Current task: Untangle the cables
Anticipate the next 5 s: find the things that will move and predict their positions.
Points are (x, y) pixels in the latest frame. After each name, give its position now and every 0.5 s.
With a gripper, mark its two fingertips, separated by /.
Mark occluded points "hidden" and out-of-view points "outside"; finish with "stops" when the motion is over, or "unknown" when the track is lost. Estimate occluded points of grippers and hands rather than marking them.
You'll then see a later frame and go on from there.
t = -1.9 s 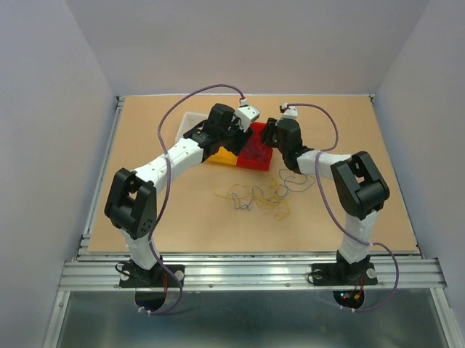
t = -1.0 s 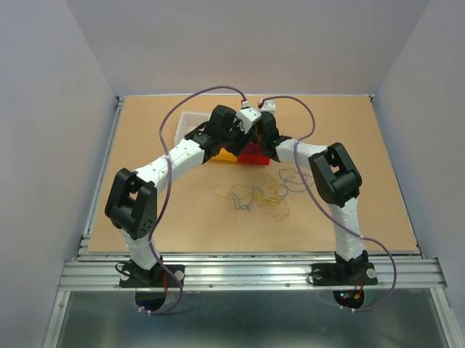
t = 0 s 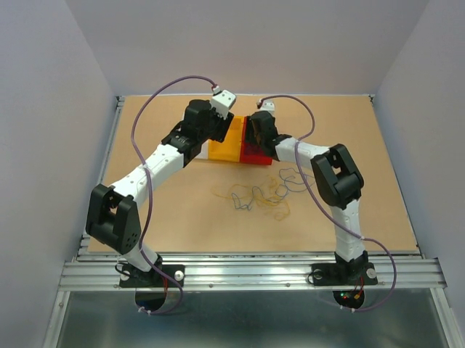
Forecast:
blue cable: (296, 180) (296, 180) (296, 180) (296, 180) (296, 180) (294, 176) (290, 159) (278, 129) (233, 116) (237, 122) (231, 120)
robot's left gripper: (216, 121)/(227, 127) (217, 122)/(228, 128) (224, 130)/(235, 139) (228, 131)/(238, 140) (229, 131)/(239, 141) (229, 131)/(239, 141) (233, 140)/(242, 152) (225, 133)/(239, 154) (158, 114)/(181, 115) stops
robot's right gripper: (248, 133)/(261, 133) (253, 120)/(271, 121) (276, 153)/(294, 154) (285, 172)/(298, 172) (282, 181)/(295, 179) (287, 175)/(287, 175) (299, 140)/(299, 140) (272, 86)/(272, 86) (234, 78)/(234, 78) (223, 90)/(223, 90) (212, 87)/(212, 87)

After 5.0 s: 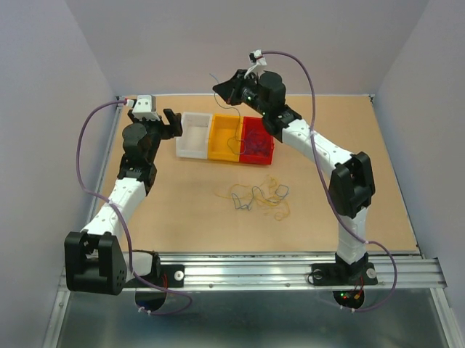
blue cable: (231, 120) (223, 114) (225, 119) (226, 127) (223, 136) (224, 138) (225, 139) stops
robot's left gripper: (157, 114)/(179, 114) (158, 114)/(180, 114) (158, 114)/(180, 114) (159, 114)/(181, 114) (159, 114)/(181, 114) (160, 114)/(182, 115) (162, 115)/(183, 115) (163, 114)/(185, 116) (175, 115)/(196, 120) (242, 142)/(254, 162) (256, 169)/(260, 183)
robot's right gripper: (213, 88)/(213, 88) (212, 78)/(212, 78) (214, 91)/(214, 91) (220, 107)/(220, 107) (211, 137)/(211, 137) (221, 138)/(221, 138) (222, 134)/(222, 134) (220, 129)/(225, 128) (237, 141)/(248, 139) (280, 174)/(291, 173) (291, 174)/(302, 174)

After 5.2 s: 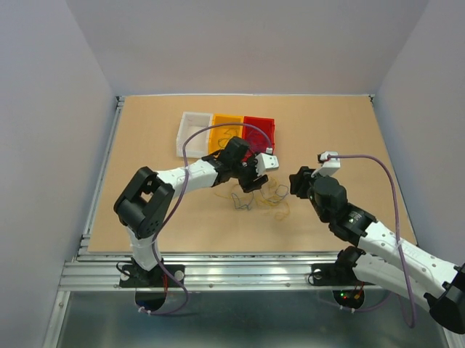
blue cable: (259, 197) (259, 197) (259, 196) (257, 182) (258, 174) (257, 149) (238, 123) (211, 101) (235, 98) (248, 107) (235, 106)
yellow cable: (275, 205) (275, 205) (275, 205) (274, 204) (273, 204) (270, 202) (249, 191) (220, 175) (222, 163) (238, 156) (245, 157)
yellow cable: (270, 192) (270, 192) (270, 192) (269, 193) (266, 193) (264, 193) (258, 189) (251, 181) stops
yellow cable: (240, 194) (240, 194) (238, 193) (238, 192) (238, 192) (244, 191) (238, 188) (221, 186) (217, 185) stops
robot's left gripper: (258, 175)/(261, 188) (259, 184)/(259, 191) (258, 191)/(258, 191) (263, 169)/(263, 169) (260, 164)/(260, 164) (264, 130)/(264, 130) (232, 77)/(232, 77) (205, 58)/(205, 58) (223, 69)/(223, 69) (240, 82)/(240, 82) (220, 65)/(220, 65)
robot's right gripper: (291, 175)/(302, 175) (291, 175)/(303, 175) (292, 174)/(303, 175) (275, 182)/(286, 178) (256, 190)/(268, 180) (245, 192)/(253, 182) (247, 182)/(247, 182) (256, 181)/(266, 173) (242, 190)/(257, 174) (228, 180)/(233, 172) (238, 174)/(238, 174)

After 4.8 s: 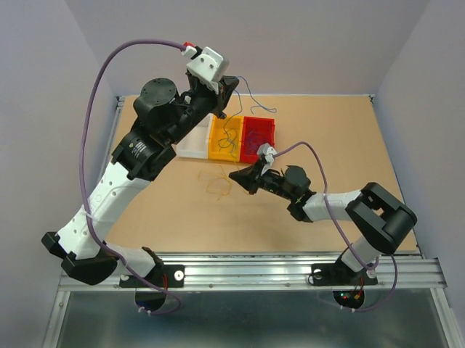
blue cable: (243, 109) (222, 101) (211, 109) (212, 112) (220, 113) (223, 123) (224, 133) (226, 139) hidden hidden hidden
yellow cable: (232, 161) (266, 151) (334, 176) (327, 178) (327, 181) (326, 182) (325, 183) (325, 183) (324, 183) (313, 183) (286, 184)
robot's left gripper: (237, 78)/(237, 78) (195, 63)/(195, 63) (198, 89)/(198, 89) (196, 89)/(196, 89) (213, 90)/(213, 90) (211, 112)/(211, 112) (209, 127)/(209, 127) (211, 133)/(211, 133) (228, 129)/(228, 129) (228, 141)/(233, 145) (225, 123)/(238, 137)
robot's right gripper: (228, 174)/(228, 174) (272, 165)/(272, 165) (320, 171)/(320, 171) (316, 177)/(316, 177) (317, 176)/(317, 176) (316, 176)/(316, 176) (316, 176)/(316, 176) (316, 176)/(316, 176) (315, 176)/(315, 176) (310, 177)/(310, 177) (280, 180)/(280, 180)

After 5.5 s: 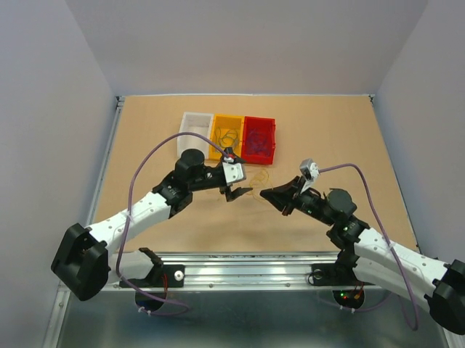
yellow cable: (260, 185) (255, 192) (253, 194) (252, 194) (253, 194) (254, 194) (257, 192) (248, 168) (214, 133) (191, 122) (195, 131)
robot's left gripper: (246, 162)/(252, 187) (253, 175)/(251, 202) (250, 175)/(249, 202) (245, 167)/(244, 195) (254, 182)/(249, 209) (254, 186)/(253, 199) (254, 191)/(254, 194) (249, 174)/(249, 174) (210, 128)/(210, 128) (193, 125)/(193, 125) (197, 132)/(197, 132)
robot's right gripper: (259, 193)/(259, 193) (256, 201)/(256, 201) (256, 203)/(256, 203) (255, 202)/(255, 202) (257, 202)/(257, 202) (256, 203)/(256, 203) (256, 202)/(256, 202) (262, 195)/(271, 181) (272, 182)/(286, 171) (274, 182)/(288, 171) (278, 181)/(292, 171)

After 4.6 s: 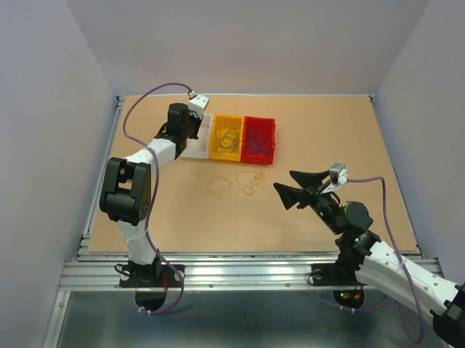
yellow cable: (192, 122) (196, 134) (195, 135) (195, 135) (195, 135) (195, 135) (195, 135) (195, 135) hidden (195, 135) (195, 135)
yellow cable: (251, 181) (251, 181) (251, 181) (251, 181) (251, 181) (251, 181) hidden hidden (200, 142) (195, 134) (195, 138)
robot's left gripper: (196, 125)/(196, 125) (196, 137)/(196, 137) (192, 143)/(197, 145) (180, 131)/(193, 137) (224, 165)/(235, 186) (241, 167)/(250, 187) (251, 170)/(257, 183) (242, 176)/(242, 176) (193, 131)/(193, 131) (197, 126)/(197, 126) (188, 134)/(198, 139)
robot's right gripper: (274, 181)/(289, 171) (279, 181)/(293, 171) (277, 182)/(292, 172) (267, 187)/(283, 179) (272, 186)/(288, 177) (276, 185)/(292, 177) (276, 185)/(293, 177) (282, 183)/(298, 175) (279, 184)/(296, 176) stops

